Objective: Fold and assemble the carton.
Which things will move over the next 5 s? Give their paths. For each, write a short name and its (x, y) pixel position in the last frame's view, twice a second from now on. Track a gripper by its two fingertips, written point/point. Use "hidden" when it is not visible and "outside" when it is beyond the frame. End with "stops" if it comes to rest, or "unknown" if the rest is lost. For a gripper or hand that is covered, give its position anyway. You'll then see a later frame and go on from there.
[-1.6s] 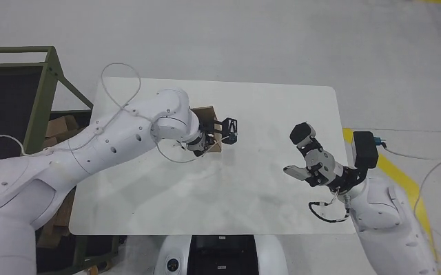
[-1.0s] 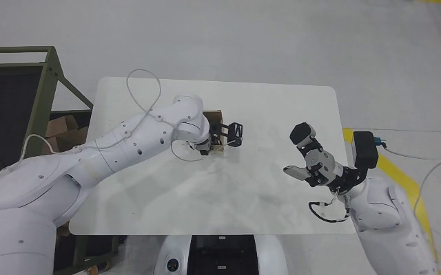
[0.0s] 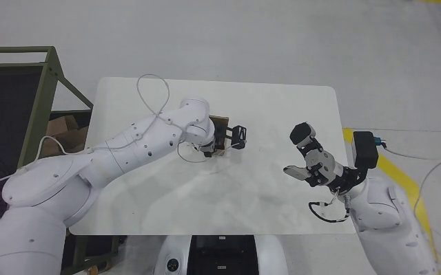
robot's left gripper: (215, 147)/(214, 154) (217, 139)/(215, 157) (217, 114)/(217, 156) (197, 91)/(211, 135) (165, 109)/(188, 135) (164, 120)/(188, 145) (164, 120)/(194, 133) (171, 121)/(202, 133) (177, 123)/(207, 135) (180, 125)/(209, 137) (181, 126)/(210, 137)
robot's right gripper: (286, 172)/(292, 127) (286, 172)/(292, 127) (285, 166)/(296, 124) (266, 171)/(283, 130) (242, 170)/(264, 130) (238, 165)/(265, 131) (234, 147)/(273, 130) (229, 142)/(268, 128) (223, 142)/(261, 127) stops

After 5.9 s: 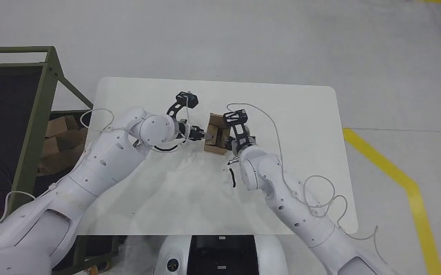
robot's left gripper: (184, 127)/(213, 138) (185, 127)/(213, 138) (188, 129)/(215, 139) (193, 130)/(215, 138) (199, 132)/(215, 138) (203, 133)/(214, 138) (206, 135)/(213, 138) (208, 136)/(213, 138) (208, 137)/(213, 139) (209, 137)/(213, 139) (203, 134)/(218, 140)
robot's right gripper: (222, 137)/(245, 132) (221, 138)/(238, 133) (219, 138)/(234, 134) (219, 137)/(231, 134) (219, 138)/(230, 134) (220, 137)/(231, 135) (221, 138)/(229, 136) (224, 138)/(226, 137) (225, 137)/(226, 137) (224, 137)/(227, 137) (223, 136)/(231, 134)

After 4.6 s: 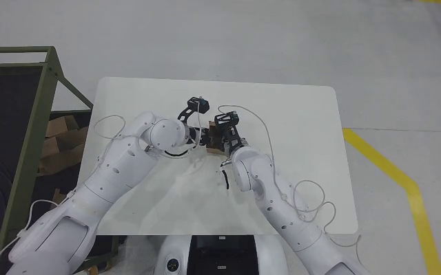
robot's left gripper: (208, 137)/(214, 139) (202, 133)/(217, 139) (196, 125)/(212, 130) (174, 114)/(202, 118) (176, 112)/(205, 119) (179, 108)/(208, 113) (186, 108)/(214, 115) (187, 112)/(215, 121) (187, 115)/(215, 124) (189, 117)/(217, 126) (193, 119)/(221, 130)
robot's right gripper: (223, 138)/(228, 136) (223, 135)/(233, 133) (228, 135)/(239, 133) (220, 146)/(253, 131) (222, 152)/(258, 133) (221, 156)/(255, 135) (220, 151)/(255, 134) (223, 145)/(259, 132) (218, 145)/(254, 129) (228, 137)/(267, 128) (224, 143)/(260, 131)

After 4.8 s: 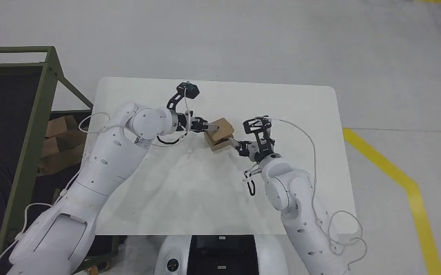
robot's left gripper: (191, 118)/(218, 129) (196, 118)/(222, 132) (199, 120)/(224, 134) (202, 122)/(225, 136) (203, 123)/(224, 136) (205, 125)/(223, 135) stops
robot's right gripper: (226, 140)/(264, 129) (223, 143)/(260, 131) (228, 142)/(264, 135) (228, 141)/(264, 135) (228, 140)/(263, 135) (230, 142)/(265, 138) (227, 143)/(261, 139) (226, 140)/(260, 138) (224, 139)/(258, 138) (224, 140)/(258, 137) (229, 136)/(263, 137)

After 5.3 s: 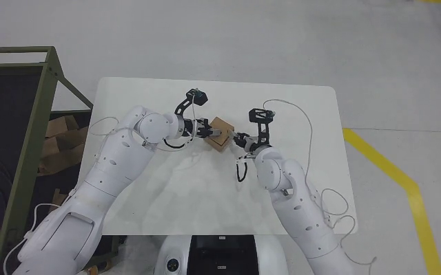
small brown cardboard carton: (219, 134) (220, 134) (220, 135) (220, 137) (222, 137) (226, 139) (228, 142) stops
robot's left gripper: (206, 126)/(221, 133) (206, 126)/(221, 133) (204, 125)/(222, 134) (191, 116)/(217, 126) (178, 122)/(206, 132) (186, 126)/(214, 139) (191, 129)/(218, 147) (186, 123)/(212, 141) (169, 116)/(193, 133) stops
robot's right gripper: (226, 131)/(260, 134) (228, 130)/(262, 135) (231, 129)/(266, 134) (232, 130)/(266, 129) (224, 155)/(255, 137) (226, 157)/(257, 139) (232, 160)/(267, 152) (233, 160)/(268, 155) (216, 159)/(253, 155) (211, 163)/(248, 157) (205, 156)/(243, 152)

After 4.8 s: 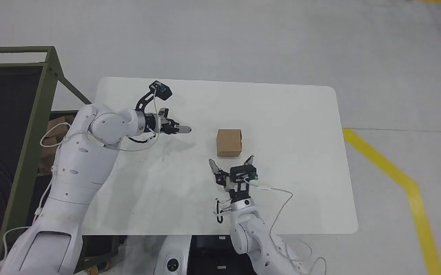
robot's right gripper: (208, 161)/(246, 155) (206, 151)/(244, 148) (210, 143)/(247, 139) (218, 143)/(255, 136) (209, 151)/(243, 135) (212, 151)/(246, 135) (211, 151)/(243, 133) (209, 149)/(242, 133) (207, 148)/(241, 133) stops

